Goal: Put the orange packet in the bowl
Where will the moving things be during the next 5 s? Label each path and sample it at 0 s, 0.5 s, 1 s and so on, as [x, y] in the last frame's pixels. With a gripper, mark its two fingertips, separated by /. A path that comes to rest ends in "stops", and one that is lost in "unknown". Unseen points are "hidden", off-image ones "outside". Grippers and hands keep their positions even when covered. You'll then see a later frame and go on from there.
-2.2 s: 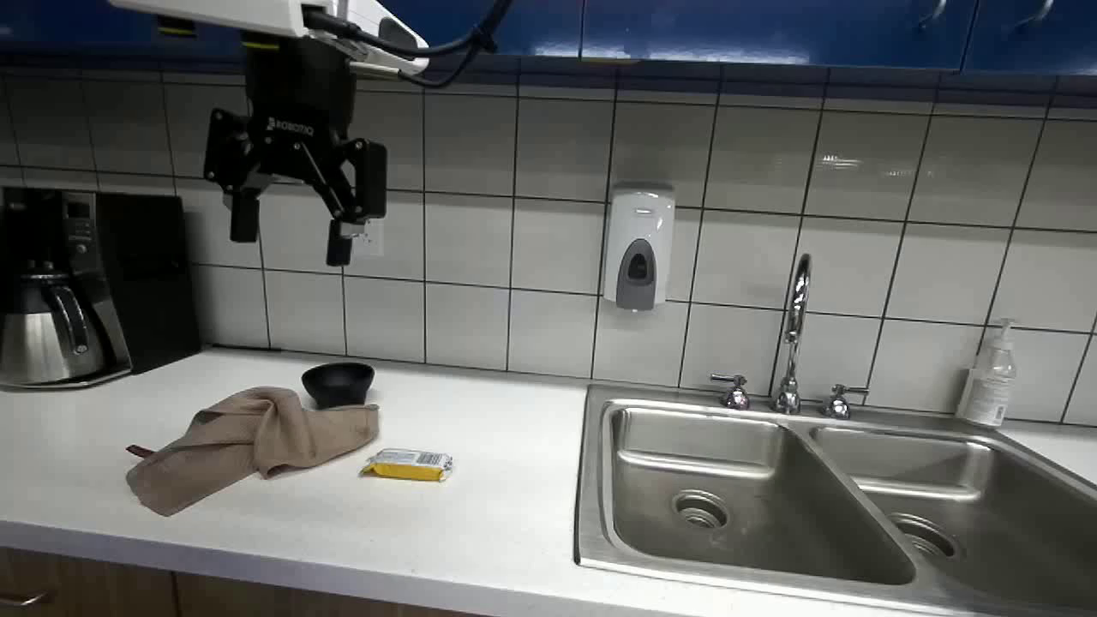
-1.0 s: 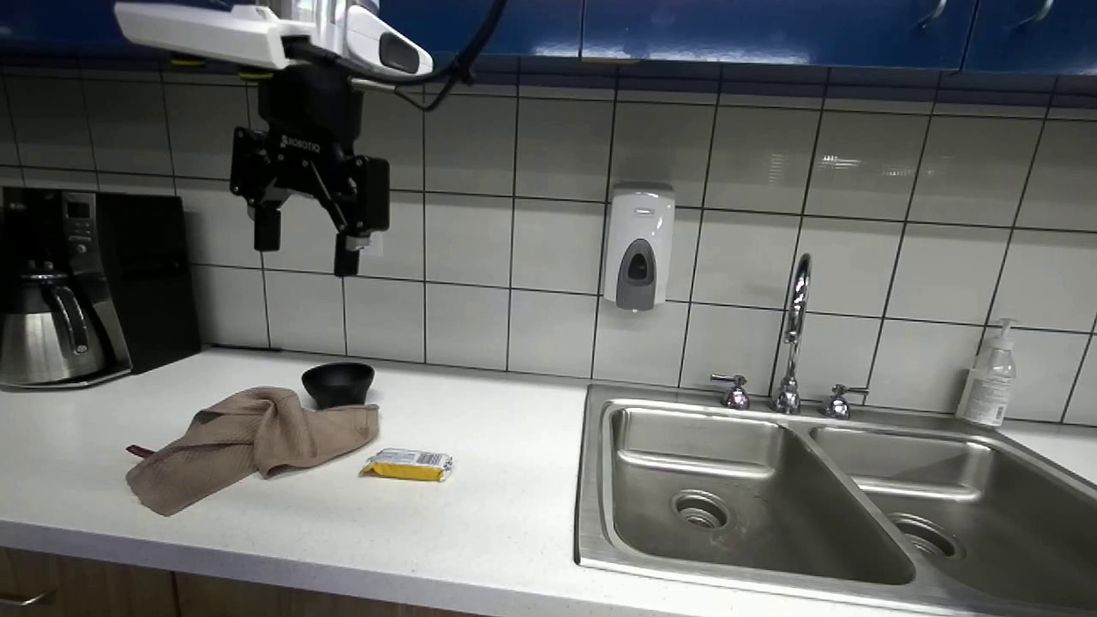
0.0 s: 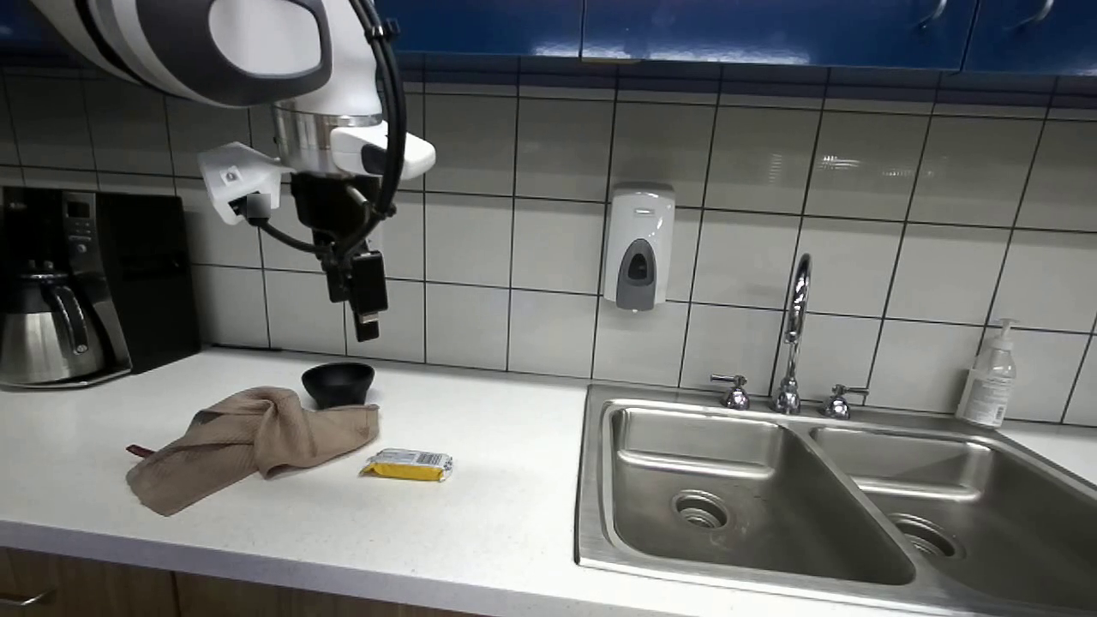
orange and white packet: [408, 464] [408, 464] [408, 464] [408, 464] [408, 464] [408, 464] [408, 464] [408, 464] [407, 465] [407, 461] [403, 429]
gripper: [369, 336]/[339, 302] [378, 361]/[362, 326] [387, 392]/[380, 356] [403, 409]/[398, 373] [408, 427]/[405, 394] [399, 451]/[401, 418] [405, 467]/[410, 433] [407, 477]/[411, 443] [408, 482]/[411, 455] [412, 478]/[413, 463] [412, 442]/[413, 427]

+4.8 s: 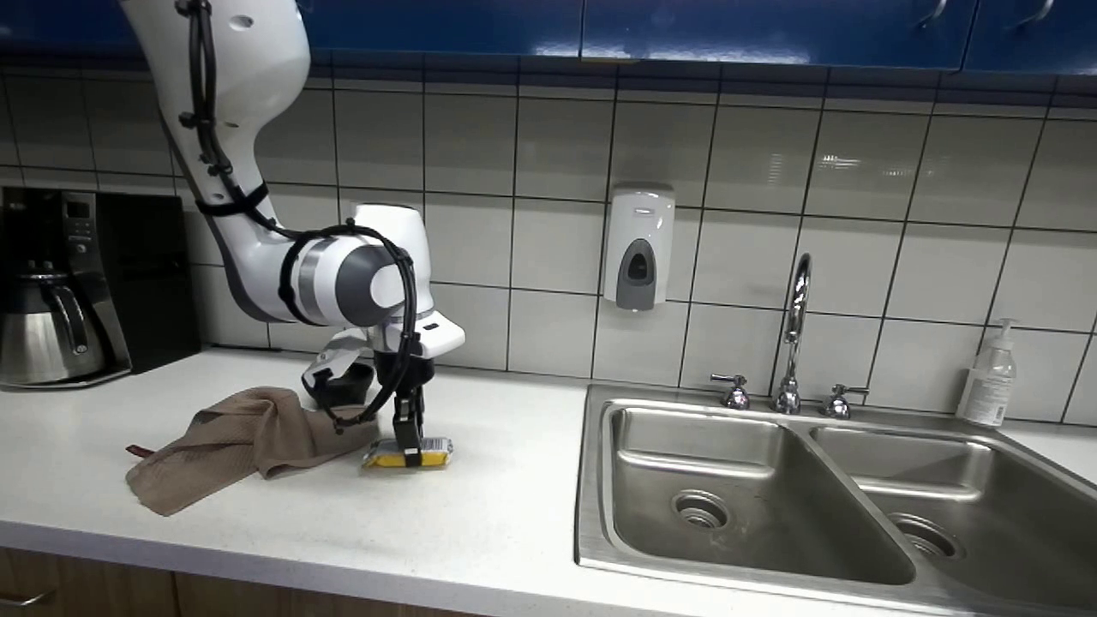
orange and white packet: [408, 452] [393, 395] [346, 358] [330, 354] [314, 349] [299, 345] [310, 352] [319, 357] [319, 357] [325, 358] [326, 366]
gripper: [414, 466]/[415, 451] [399, 407]/[399, 391] [356, 369]/[354, 354] [326, 360]/[321, 346] [311, 350]/[305, 337] [311, 354]/[304, 342] [322, 362]/[315, 350] [331, 367]/[323, 357] [333, 365]/[324, 354] [338, 365]/[328, 355] [336, 377]/[327, 366]

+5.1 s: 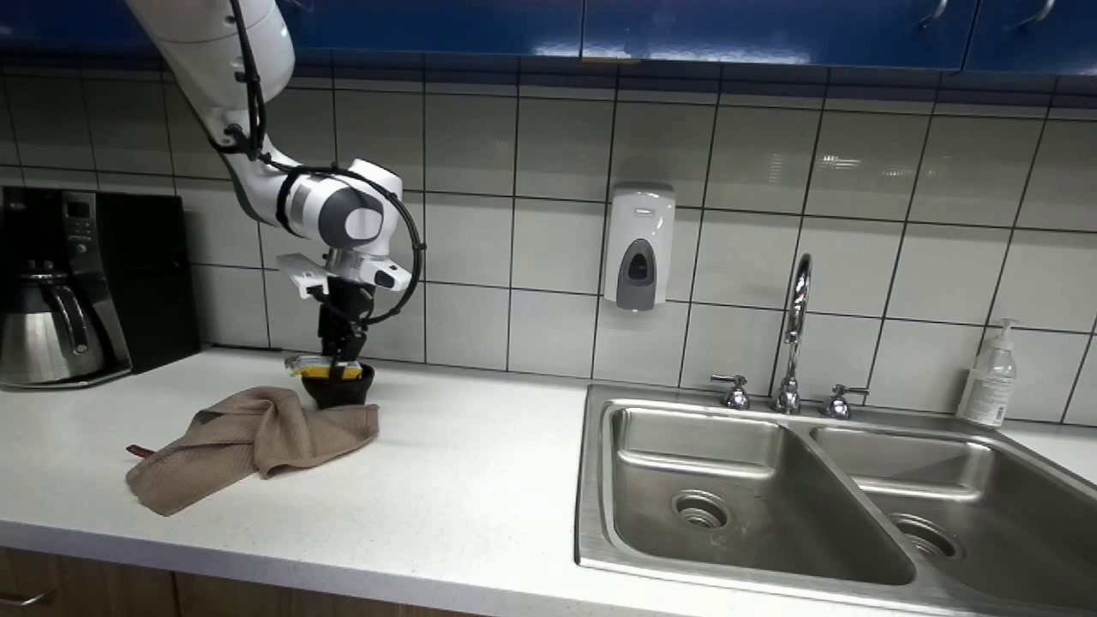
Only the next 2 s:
gripper: [336, 378]/[327, 367] [342, 381]/[326, 363] [351, 381]/[331, 359] [343, 367]/[321, 343] [310, 363]/[283, 338]

